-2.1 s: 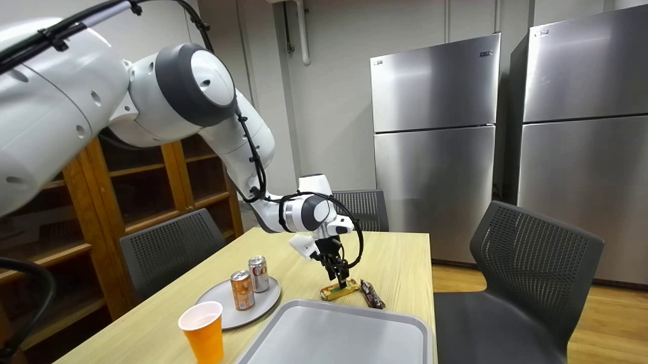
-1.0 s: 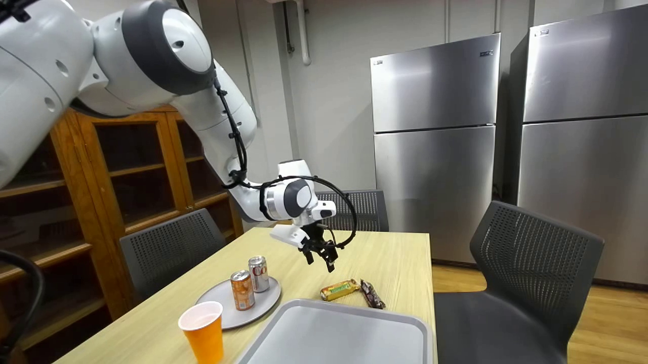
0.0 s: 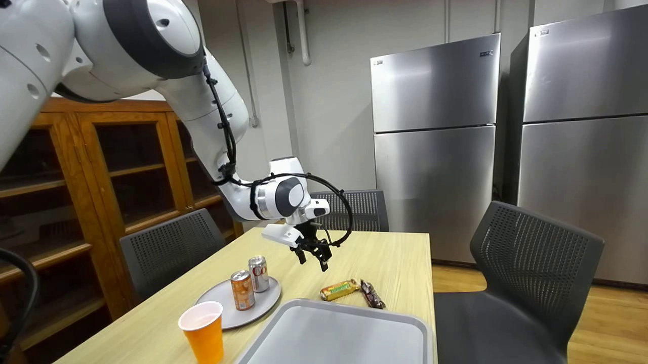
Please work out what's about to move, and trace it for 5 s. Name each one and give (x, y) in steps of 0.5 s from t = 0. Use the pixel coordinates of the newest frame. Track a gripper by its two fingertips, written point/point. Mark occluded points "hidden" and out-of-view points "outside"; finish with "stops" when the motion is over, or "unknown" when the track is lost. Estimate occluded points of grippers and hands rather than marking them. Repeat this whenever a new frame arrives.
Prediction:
gripper: (326, 269)/(304, 263) (320, 267)/(299, 260) (307, 259)/(285, 252) (292, 253)/(270, 246) (279, 248)/(256, 242) (274, 250)/(250, 245) (272, 254)/(247, 252) (272, 259)/(247, 258) (271, 262)/(245, 262) (272, 264)/(246, 265) (269, 267)/(249, 268)

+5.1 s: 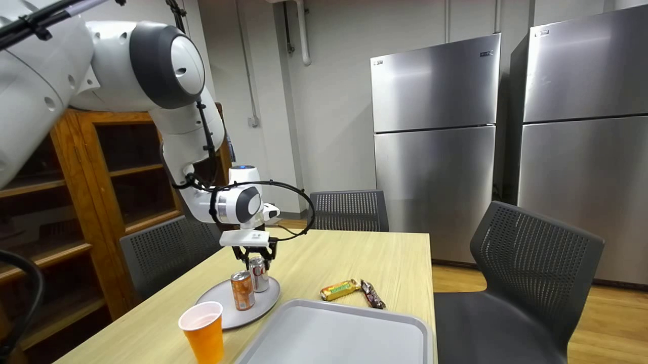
silver Diet Coke can: (259, 274) (260, 272) (260, 270) (267, 267) (274, 263) (282, 262) (294, 266) (307, 276) (319, 290) (324, 300) (323, 306)
gripper: (268, 267)/(250, 268) (268, 267)/(251, 268) (269, 262)/(252, 263) (271, 254)/(254, 255) (281, 252)/(264, 253) (292, 255)/(274, 254) (303, 258)/(285, 258) (317, 269)/(298, 268) (331, 284)/(312, 281) (334, 293)/(316, 289) (333, 300)/(315, 295)

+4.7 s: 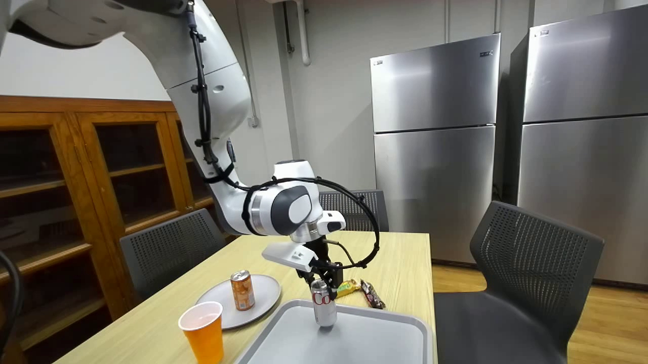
gripper: (334, 297)/(315, 292) (333, 302)/(315, 296) (333, 305)/(315, 299) (335, 305)/(313, 298) (339, 287)/(313, 278) (332, 269)/(306, 262) (308, 256)/(283, 250) (283, 252)/(260, 245) (280, 252)/(256, 245) (274, 253)/(251, 246) (258, 256)/(234, 249)

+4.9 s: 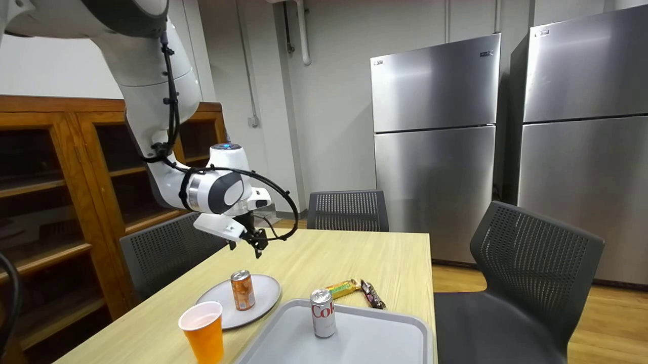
gripper: (259, 255)/(235, 249) (254, 259)/(229, 253) (252, 264)/(227, 259) (254, 268)/(227, 263) (253, 271)/(226, 268) (253, 278)/(225, 277) (253, 281)/(225, 280) (253, 280)/(225, 279) (253, 280)/(227, 280) (250, 282)/(232, 281) (248, 278)/(229, 277)

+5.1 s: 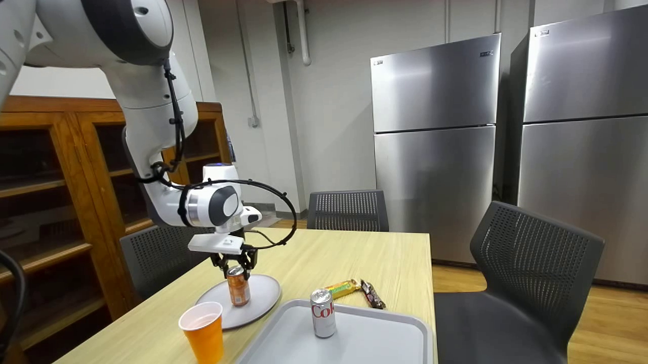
orange soda can: (238, 286) (241, 276) (245, 277) (255, 287) (264, 298) (271, 309) (275, 318) (277, 325) (278, 329) stops
gripper: (247, 277)/(229, 276) (251, 268)/(232, 267) (254, 269)/(235, 268) (264, 278)/(245, 276) (273, 290)/(254, 286) (279, 303)/(260, 297) (283, 310)/(265, 303) (284, 316)/(267, 308) (286, 324)/(269, 314) (289, 322)/(267, 310) (294, 305)/(270, 293)

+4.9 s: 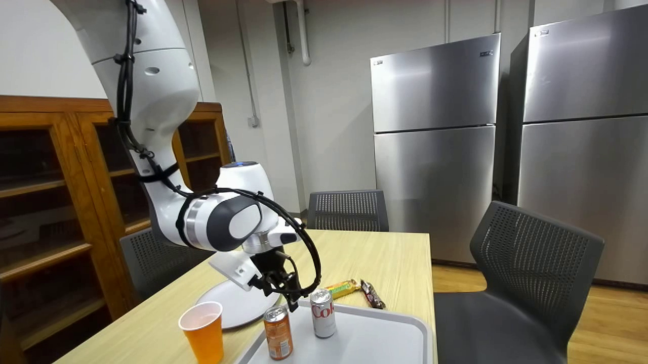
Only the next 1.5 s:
gripper: (294, 308)/(269, 295) (295, 292)/(270, 282) (293, 278)/(267, 270) (286, 268)/(260, 262)

